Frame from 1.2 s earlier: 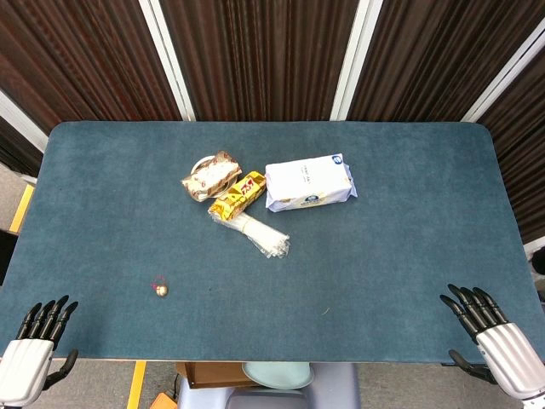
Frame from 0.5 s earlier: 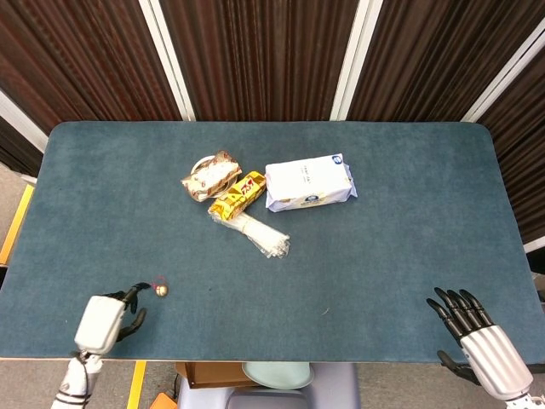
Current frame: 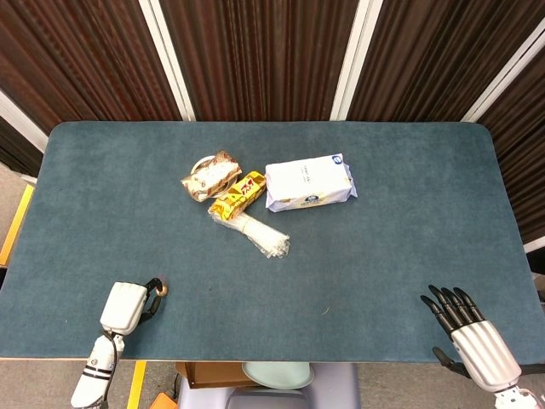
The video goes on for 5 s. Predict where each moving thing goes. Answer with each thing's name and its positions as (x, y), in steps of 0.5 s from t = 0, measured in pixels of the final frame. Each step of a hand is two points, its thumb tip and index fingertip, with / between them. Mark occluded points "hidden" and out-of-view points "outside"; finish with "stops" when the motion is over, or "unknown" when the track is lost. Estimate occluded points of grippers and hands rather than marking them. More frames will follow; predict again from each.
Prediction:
left hand: (158, 296)/(161, 287) (158, 292)/(160, 284) (159, 290)/(161, 284) stops

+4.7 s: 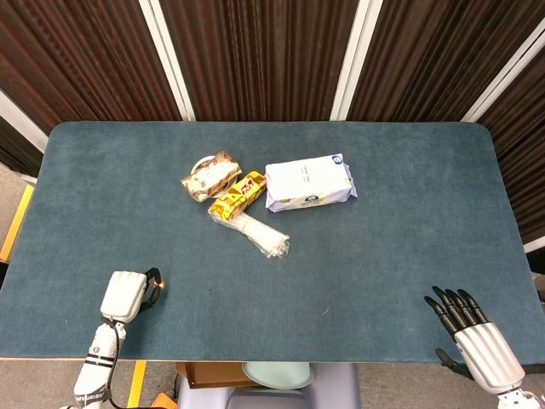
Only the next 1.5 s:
left hand: (158, 286)/(158, 281) (160, 287)/(161, 281) (158, 292)/(164, 275) (145, 295)/(152, 266)

